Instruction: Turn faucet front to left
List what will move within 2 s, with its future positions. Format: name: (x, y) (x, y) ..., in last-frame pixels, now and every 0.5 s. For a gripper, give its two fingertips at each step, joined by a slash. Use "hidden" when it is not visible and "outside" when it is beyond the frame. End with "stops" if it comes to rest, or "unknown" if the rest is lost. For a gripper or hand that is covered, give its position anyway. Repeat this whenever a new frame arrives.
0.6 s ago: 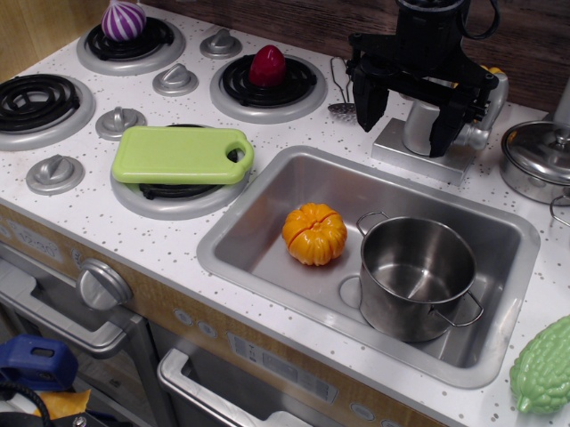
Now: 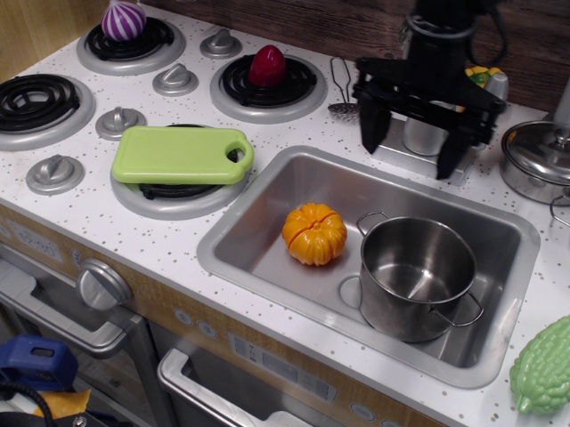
silver faucet spout: (433, 41) (433, 41) (433, 41) (414, 36) (404, 32)
black robot gripper: (370, 153)/(441, 179) (413, 152)/(484, 185) (430, 135)/(498, 169) (392, 118)/(451, 153) (364, 91)/(416, 125)

